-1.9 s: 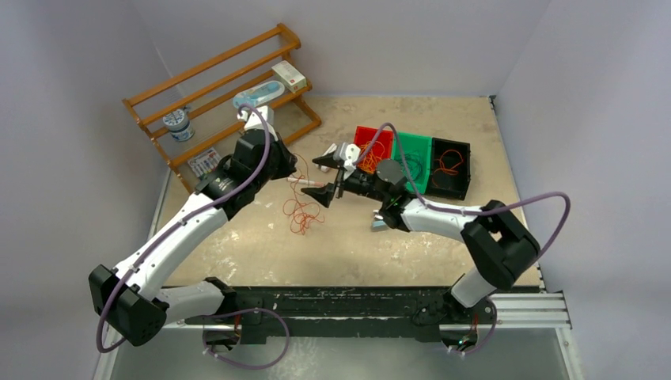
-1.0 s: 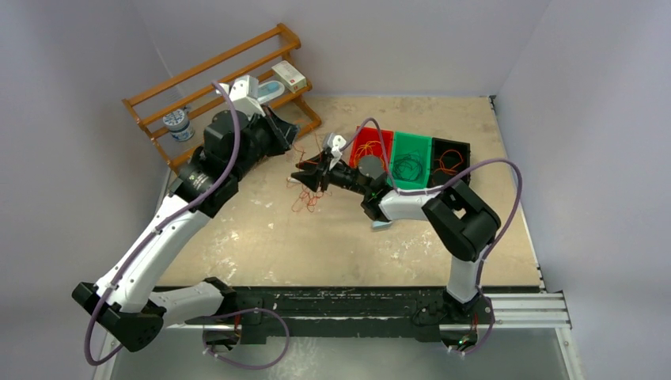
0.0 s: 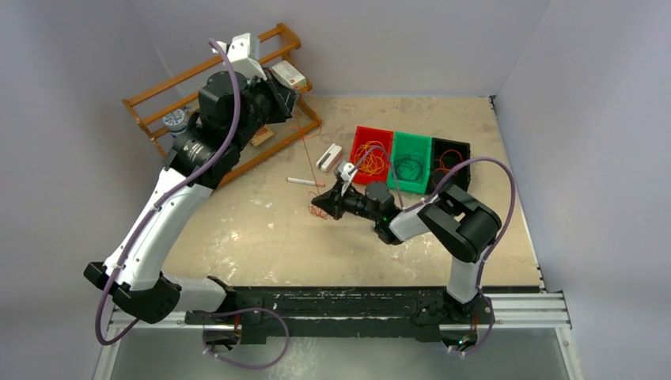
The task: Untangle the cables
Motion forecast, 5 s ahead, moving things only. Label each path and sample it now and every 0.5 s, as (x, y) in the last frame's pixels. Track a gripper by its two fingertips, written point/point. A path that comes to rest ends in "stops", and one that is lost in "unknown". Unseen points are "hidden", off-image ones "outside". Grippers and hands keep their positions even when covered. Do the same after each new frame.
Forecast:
long orange cable: (311, 162) (313, 159) (311, 142) (303, 125) (293, 104) (286, 90) (281, 84) (276, 75) (271, 62) (281, 76) (307, 96)
short orange cable: (319, 210) (325, 216) (324, 213) (326, 209) (321, 201) (312, 197) (302, 195) (303, 200) (316, 211) (324, 212) (325, 213)
robot's left gripper: (295, 90)/(297, 90) (293, 84)/(294, 84) (278, 51)/(279, 51) (257, 24)/(258, 24) outside outside outside outside outside outside (265, 24)/(266, 24)
robot's right gripper: (312, 201)/(312, 201) (321, 203)/(324, 198) (323, 217)/(329, 210) (324, 219)/(331, 212) (325, 223)/(333, 214) (329, 196)/(345, 178) (299, 161)/(316, 137) (279, 152)/(285, 141) (298, 213)/(300, 208) (309, 214)/(317, 200) (328, 160)/(350, 137)

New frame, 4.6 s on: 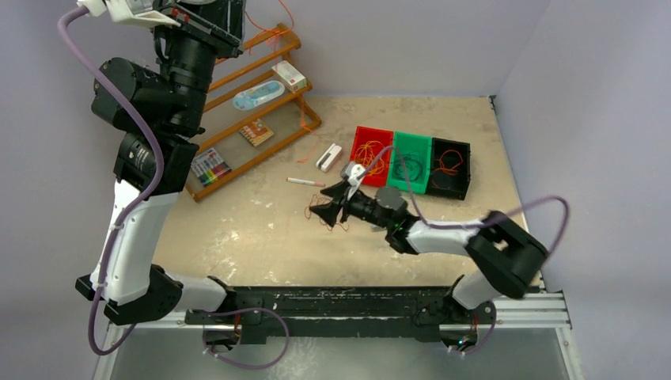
long orange cable: (290, 79) (309, 99) (328, 119) (332, 132) (332, 141) (359, 136) (406, 114) (443, 123) (474, 118) (476, 127) (463, 141)
robot's left gripper: outside (269, 28)/(270, 28) (309, 66)/(310, 66) (322, 83)/(323, 83) (327, 89)/(328, 90) (324, 99)/(328, 103) (314, 127)/(333, 131) (305, 151)/(325, 151) (298, 160)/(319, 159) (297, 162)/(318, 161) (295, 166)/(316, 165)
robot's right gripper: (310, 206)/(320, 190) (328, 158)/(351, 133) (330, 144)/(357, 114) (329, 141)/(354, 111) (329, 130)/(337, 120) (340, 120)/(340, 120) (411, 101)/(411, 101) (465, 96)/(465, 96) (493, 91)/(493, 91) (503, 92)/(503, 92) (480, 110)/(480, 110)

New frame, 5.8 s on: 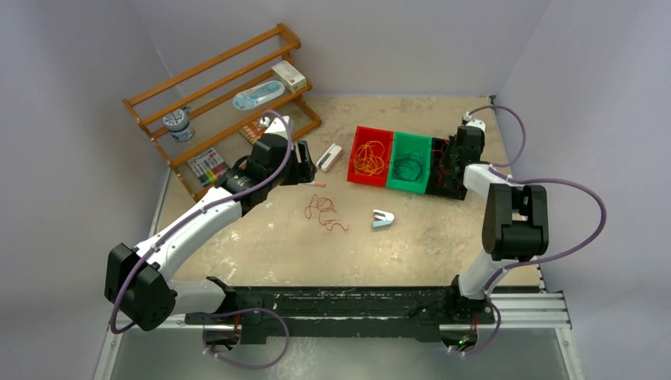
robot's left gripper: (294, 170)/(315, 169) (295, 172)/(315, 171) (290, 173)/(312, 172) (287, 176)/(310, 174) (287, 179)/(310, 177) (288, 180)/(310, 179) (289, 184)/(310, 182) stops
robot's right gripper: (448, 159)/(448, 159) (443, 171)/(443, 171) (449, 148)/(464, 154) (450, 144)/(466, 149) (443, 156)/(450, 159) (447, 166)/(447, 166) (443, 170)/(451, 173) (449, 140)/(458, 143) (445, 153)/(450, 154) (443, 173)/(448, 175) (459, 138)/(470, 142)

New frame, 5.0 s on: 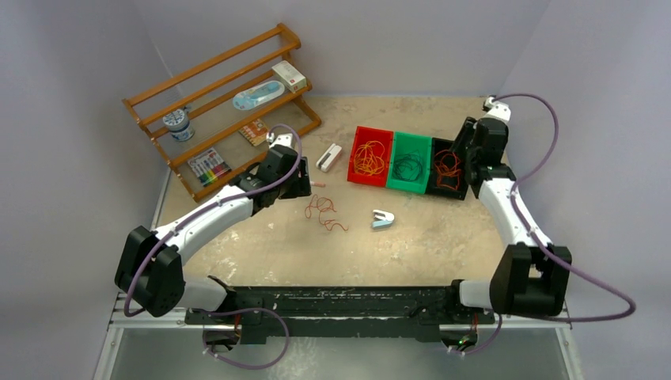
short orange cable: (325, 213) (325, 213) (325, 213) (327, 213) (325, 198) (320, 169) (323, 162) (328, 145) (336, 128) (372, 118) (425, 121)
robot's left gripper: (288, 188)/(309, 187) (292, 195)/(313, 193) (298, 211)/(316, 213) (304, 209)/(306, 210) (306, 185)/(307, 186) (309, 149)/(310, 150) (309, 141)/(311, 141) (307, 139)/(308, 139) (306, 146)/(307, 146) (317, 151)/(334, 153) (312, 153)/(336, 155)
robot's right gripper: (457, 139)/(469, 143) (429, 141)/(441, 141) (399, 151)/(410, 150) (398, 151)/(409, 149) (387, 154)/(401, 150) (335, 166)/(349, 151) (320, 154)/(331, 143) (323, 156)/(323, 156) (341, 129)/(341, 129) (386, 110)/(386, 110) (436, 110)/(436, 110)

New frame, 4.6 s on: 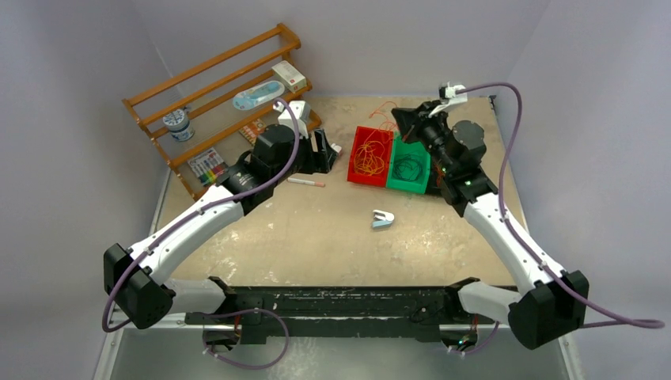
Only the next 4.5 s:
short orange cable: (384, 117) (440, 123) (447, 144) (447, 150) (447, 155) (446, 161) (446, 163) stops
robot's left gripper: (315, 152)/(337, 154) (311, 153)/(336, 155) (307, 153)/(332, 155) (307, 155)/(332, 157) (307, 156)/(331, 158) (306, 157)/(330, 158) (306, 158)/(331, 160) (304, 158)/(328, 160) (285, 158)/(315, 158) (246, 151)/(279, 144)
robot's right gripper: (395, 108)/(395, 108) (451, 111)/(451, 111) (468, 138)/(468, 138) (473, 152)/(473, 152) (458, 142)/(458, 142) (453, 151)/(453, 151) (460, 159)/(460, 159) (446, 173)/(447, 173) (448, 138)/(471, 144) (446, 118)/(481, 119)

